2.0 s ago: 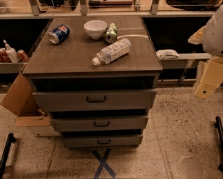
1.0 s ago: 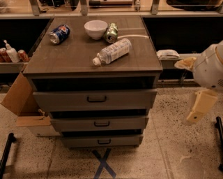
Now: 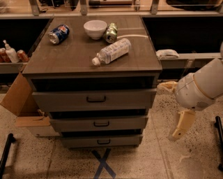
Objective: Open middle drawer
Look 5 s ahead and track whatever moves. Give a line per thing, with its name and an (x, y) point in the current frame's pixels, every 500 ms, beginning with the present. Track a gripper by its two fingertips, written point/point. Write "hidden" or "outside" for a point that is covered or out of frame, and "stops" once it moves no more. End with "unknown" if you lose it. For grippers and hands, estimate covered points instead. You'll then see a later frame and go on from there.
robot gripper: (157, 86)/(172, 140) (147, 102)/(161, 149) (138, 119)/(152, 160) (132, 127)/(145, 166) (131, 126)/(143, 164) (127, 120)/(138, 156) (121, 113)/(130, 148) (118, 114)/(126, 146) (118, 116)/(125, 148) (118, 115)/(125, 147) (117, 113)/(123, 145)

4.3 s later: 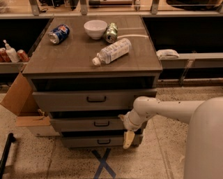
grey drawer with black handle: (100, 122) (100, 122) (100, 122) (100, 122) (100, 122) (100, 122) (100, 122) (100, 123) (99, 126) (99, 130) (99, 131)
robot gripper: (118, 116)/(125, 148) (118, 114)/(124, 146) (117, 112)/(122, 143) (116, 110)/(121, 141) (114, 110)/(118, 141) (113, 112)/(117, 143) (113, 114)/(116, 142) (113, 116)/(114, 134) (113, 121)/(113, 132) (115, 128)/(115, 138) (115, 130)/(116, 140)

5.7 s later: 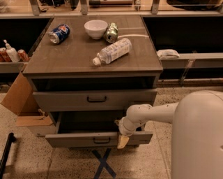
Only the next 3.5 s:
grey drawer with black handle: (99, 131) (99, 131) (99, 132) (99, 134) (99, 137) (99, 138) stops
robot gripper: (115, 122)/(119, 148) (114, 123)/(121, 154) (114, 128)/(119, 154) (115, 135)/(117, 154) (116, 141)/(118, 155) (117, 142)/(120, 158) (120, 133)/(126, 165) (123, 129)/(130, 164)

